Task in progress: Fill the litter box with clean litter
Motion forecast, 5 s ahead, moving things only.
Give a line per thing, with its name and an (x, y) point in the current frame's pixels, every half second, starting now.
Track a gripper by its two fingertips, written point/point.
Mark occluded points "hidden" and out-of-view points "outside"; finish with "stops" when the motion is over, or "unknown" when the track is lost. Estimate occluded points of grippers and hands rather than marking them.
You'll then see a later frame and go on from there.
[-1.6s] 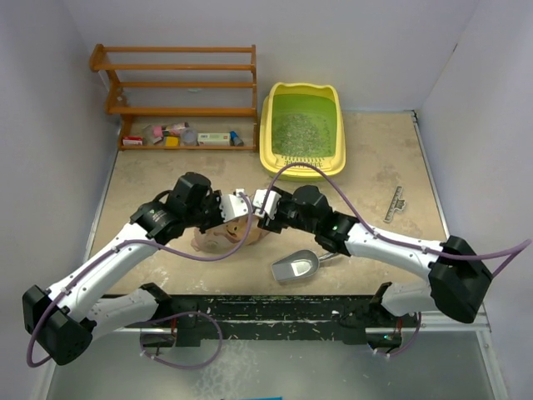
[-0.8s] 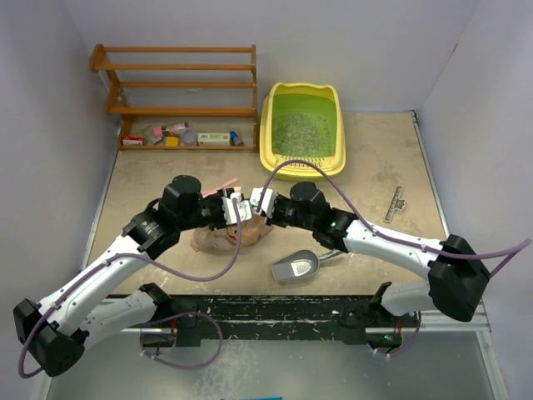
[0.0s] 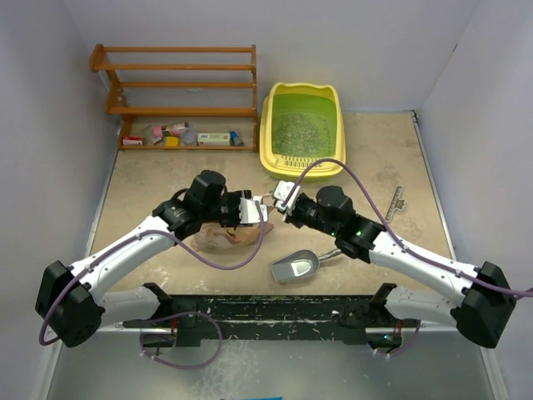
pink printed litter bag: (232, 227) (233, 227) (233, 227) (234, 228) (237, 228) (245, 226) (252, 221) (258, 212) (264, 203) stops
robot's left gripper: (248, 203)/(249, 216) (250, 211)/(250, 211) (249, 216)/(249, 216) (251, 216)/(251, 216) (252, 216)/(252, 216) (251, 211)/(251, 217) (241, 209)/(242, 214) (237, 201)/(237, 201) (246, 190)/(246, 190) (251, 184)/(254, 193) (253, 181)/(259, 189)
robot's right gripper: (273, 204)/(274, 202) (276, 219)/(285, 199) (273, 224)/(279, 204) (265, 218)/(269, 197) (264, 215)/(264, 215) (276, 213)/(276, 213) (290, 199)/(290, 199) (296, 191)/(296, 191) (302, 190)/(302, 190) (299, 197)/(299, 197) (293, 200)/(306, 186)

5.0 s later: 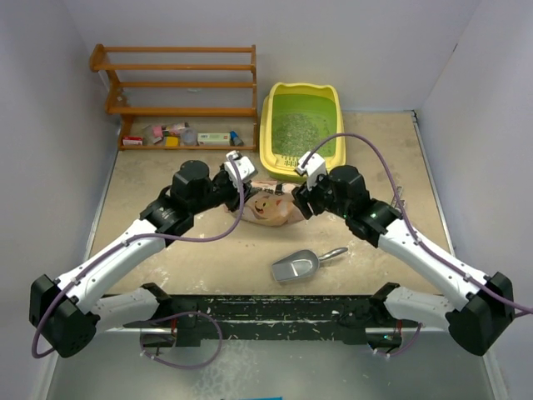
long metal bag clip: (396, 204) (396, 204) (396, 204) (396, 204) (395, 204) (393, 204) (390, 200) (371, 184) (333, 201) (307, 231) (293, 245)
robot's left gripper: (252, 181)/(258, 189) (242, 189)/(248, 195) (231, 182)/(238, 188) (231, 184)/(238, 190) (232, 187)/(240, 193) (234, 189)/(241, 195) (234, 189)/(241, 196) (237, 187)/(248, 198) (247, 192)/(256, 208) (274, 190)/(277, 212) (269, 228)/(264, 244)
robot's right gripper: (293, 200)/(307, 186) (340, 174)/(349, 173) (379, 207)/(393, 221) (393, 206)/(403, 219) (396, 202)/(405, 214) (400, 203)/(401, 205) (396, 201)/(398, 203) (391, 194)/(391, 194) (337, 189)/(337, 189) (306, 239)/(306, 239) (299, 241)/(299, 241)

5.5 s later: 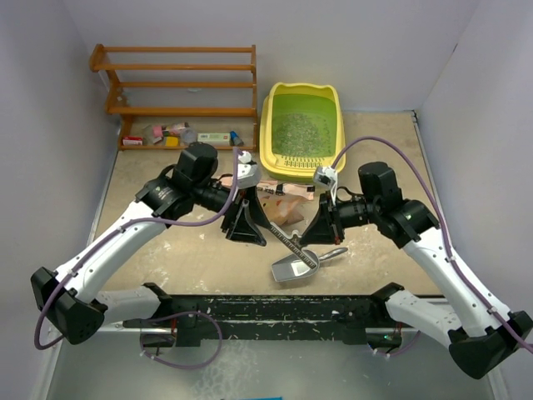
long metal bag clip: (293, 245) (294, 248) (295, 247) (294, 245) (293, 245) (292, 246) (293, 246) (298, 240) (311, 222) (325, 201) (314, 198)
robot's left gripper: (271, 226)/(267, 242) (275, 217)/(274, 230) (280, 223)/(278, 230) (279, 229)/(277, 234) (279, 232)/(279, 232) (277, 235)/(277, 235) (279, 232)/(279, 232) (278, 223)/(279, 229) (242, 180)/(247, 188) (234, 184)/(237, 192) (245, 184)/(247, 192)
robot's right gripper: (300, 240)/(300, 240) (302, 244)/(302, 244) (301, 243)/(301, 243) (300, 240)/(300, 240) (299, 240)/(301, 237) (298, 241)/(302, 231) (298, 239)/(299, 235) (300, 236)/(300, 236) (319, 203)/(319, 203) (325, 195)/(325, 195) (313, 193)/(313, 193)

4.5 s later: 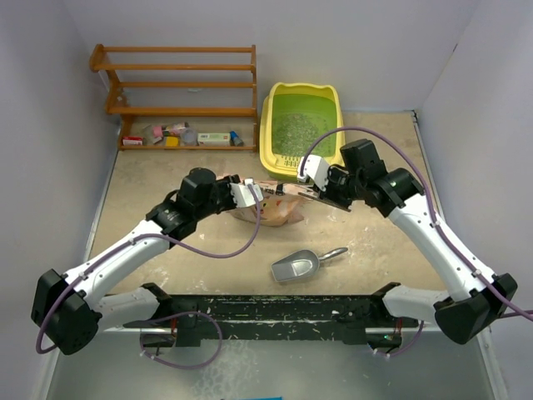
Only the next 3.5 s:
long metal bag clip: (325, 201) (313, 197) (302, 195) (291, 197) (278, 195) (271, 193) stops
robot's left gripper: (234, 183)/(237, 191) (245, 185)/(247, 193) (249, 186)/(249, 190) (250, 191)/(250, 191) (250, 192)/(250, 192) (250, 192)/(250, 192) (241, 165)/(253, 194) (156, 147)/(187, 146)
robot's right gripper: (325, 195)/(325, 194) (312, 193)/(312, 193) (307, 192)/(307, 192) (295, 194)/(295, 194) (284, 194)/(284, 194) (276, 192)/(276, 191) (281, 195)/(287, 176) (350, 166)/(373, 165)

